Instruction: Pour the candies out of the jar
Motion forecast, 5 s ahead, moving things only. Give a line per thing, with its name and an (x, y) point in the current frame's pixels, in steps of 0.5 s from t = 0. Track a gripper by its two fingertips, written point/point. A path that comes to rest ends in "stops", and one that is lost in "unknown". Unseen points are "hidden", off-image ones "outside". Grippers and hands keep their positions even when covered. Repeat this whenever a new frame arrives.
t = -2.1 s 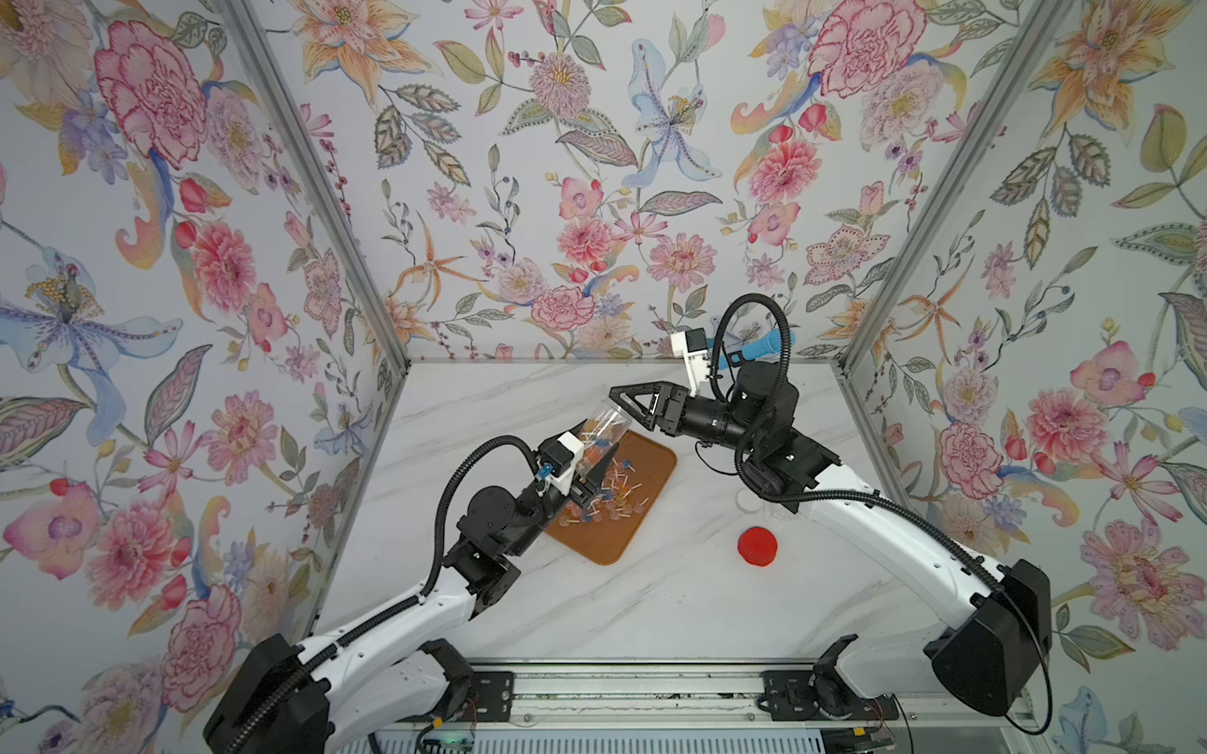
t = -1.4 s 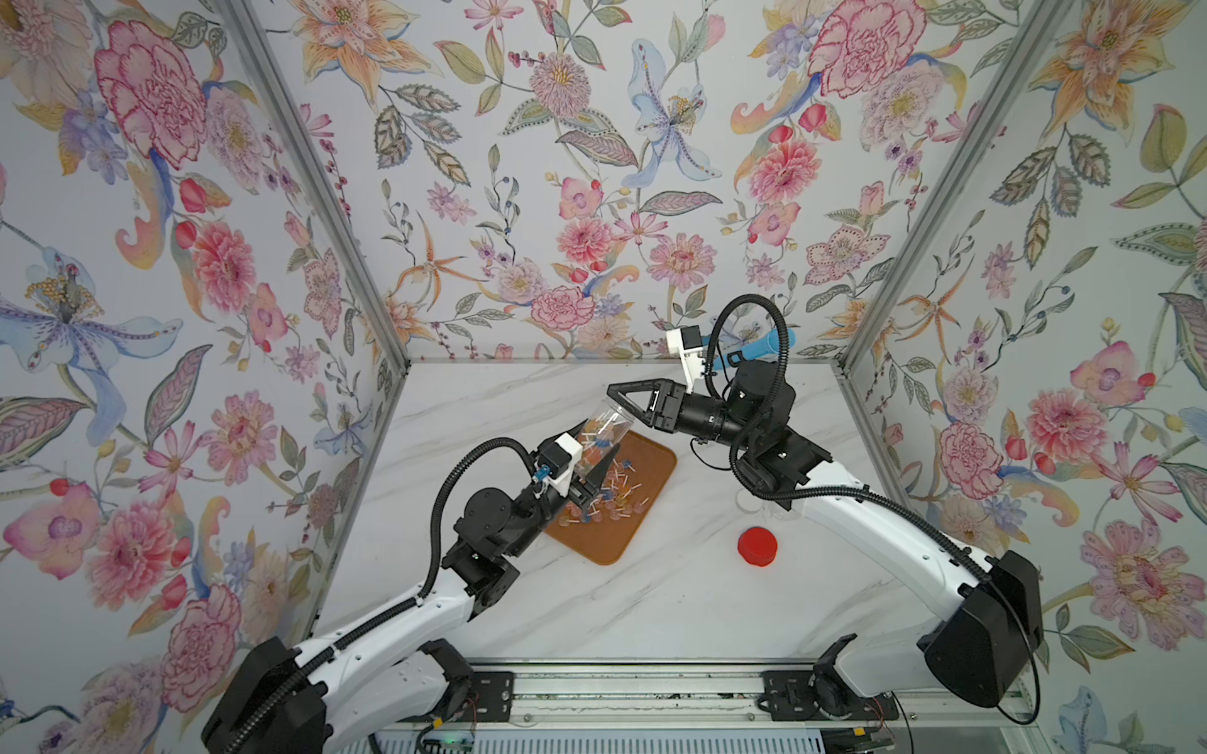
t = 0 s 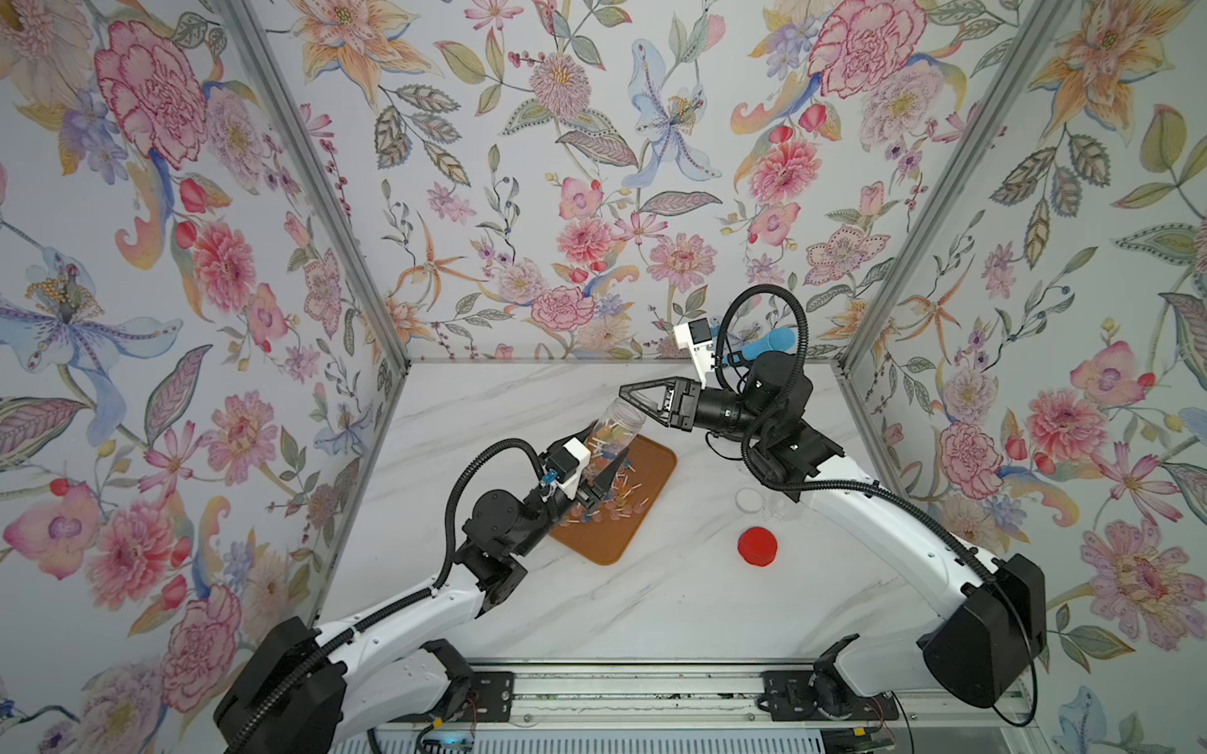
clear plastic jar: (605, 441) (607, 441) (586, 459) (580, 468) (582, 470) (599, 462) (616, 466) (619, 467) (612, 470) stops
clear round jar lid: (630, 405) (651, 396) (684, 482) (700, 515) (707, 524) stops
colorful lollipop candies: (600, 451) (602, 451) (582, 467) (576, 476) (578, 478) (596, 467) (615, 468) (619, 475) (614, 481) stops
robot's left gripper: (600, 425)/(626, 448) (596, 434)/(621, 457) (574, 460)/(599, 478) (564, 472)/(590, 487) (568, 473)/(593, 487) (580, 466)/(604, 482) (605, 463)/(622, 483) (601, 467)/(614, 489) (591, 467)/(603, 489) stops
robot's right gripper: (624, 394)/(627, 391) (644, 387)/(650, 382) (672, 468)/(687, 465) (688, 507)/(707, 505) (680, 504)/(722, 503) (709, 439)/(748, 447) (707, 446)/(746, 452) (713, 447)/(754, 451) (713, 448)/(754, 452) (703, 451)/(744, 454) (699, 441)/(739, 444)

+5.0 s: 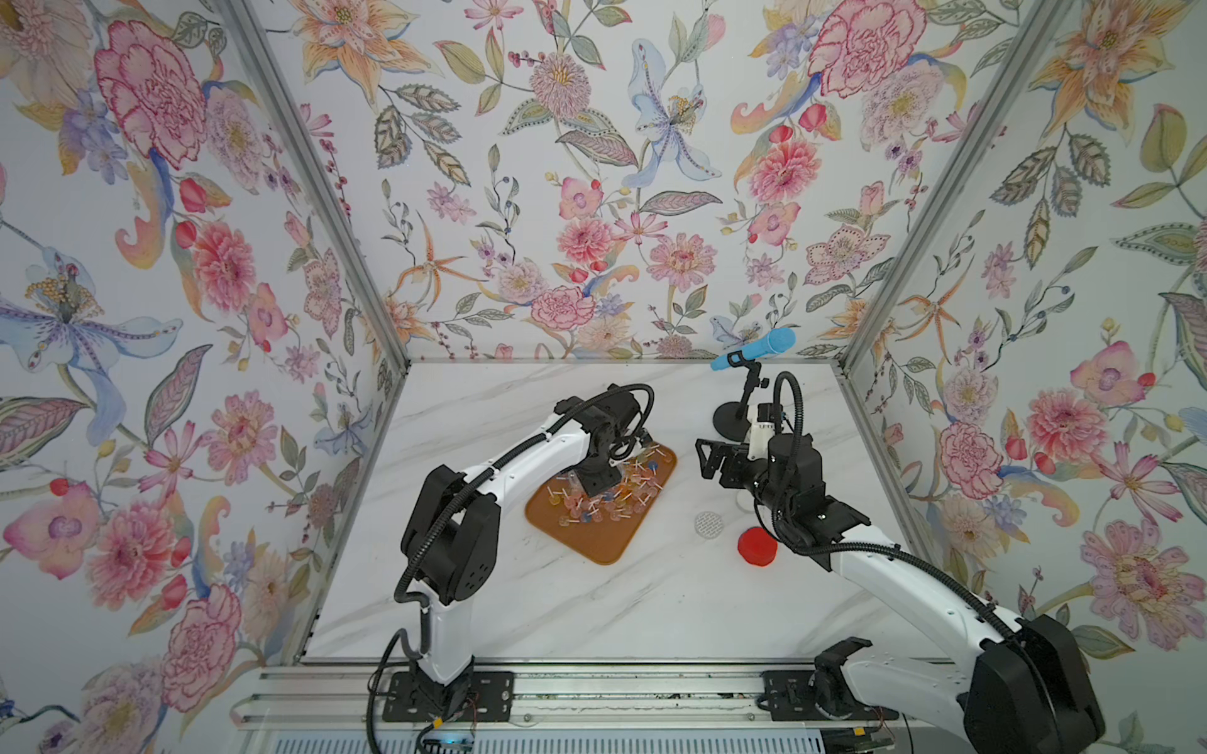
clear plastic jar: (603, 471) (604, 452) (600, 447) (598, 449) (604, 458) (605, 462) (639, 462) (677, 463) (700, 464) stops
robot's left gripper: (587, 466)/(599, 489) (586, 468)/(604, 482) (588, 446)/(607, 461) (594, 445)/(612, 466) (605, 455)/(619, 477) (605, 455)/(623, 482) (560, 447)/(601, 473) (514, 456)/(563, 467) (513, 458)/(562, 469) (508, 459)/(558, 468) (474, 452)/(526, 455)
robot's right gripper: (699, 441)/(739, 444) (696, 435)/(735, 438) (660, 432)/(694, 431) (625, 446)/(647, 438) (618, 447)/(632, 444) (617, 446)/(626, 445) (669, 427)/(685, 428) (699, 435)/(721, 433) (688, 450)/(710, 446) (687, 444)/(725, 439) (774, 448)/(822, 457)

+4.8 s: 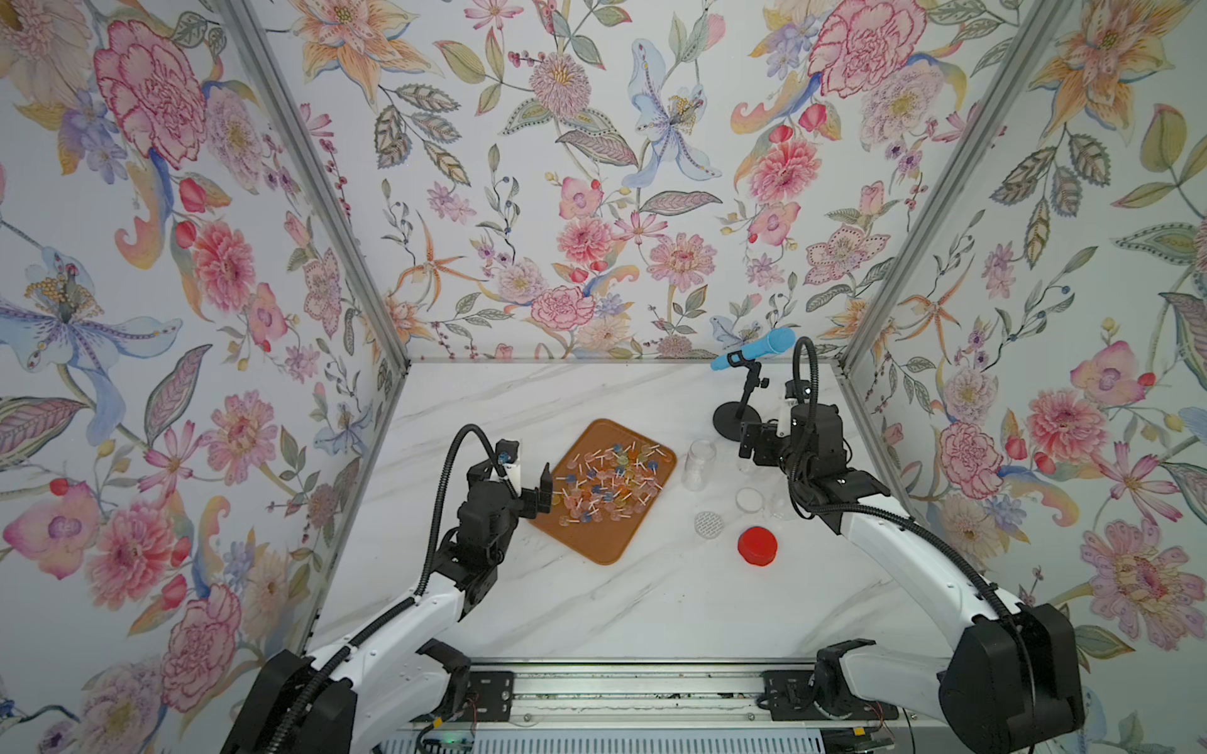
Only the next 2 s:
robot's left gripper: (496, 458)/(546, 466) (434, 466)/(487, 459) (435, 479)/(486, 475) (431, 470)/(483, 466) (438, 468)/(488, 467)
robot's right gripper: (743, 424)/(789, 427) (794, 461)/(840, 474) (763, 458)/(809, 459) (766, 466)/(814, 464) (777, 461)/(824, 465)

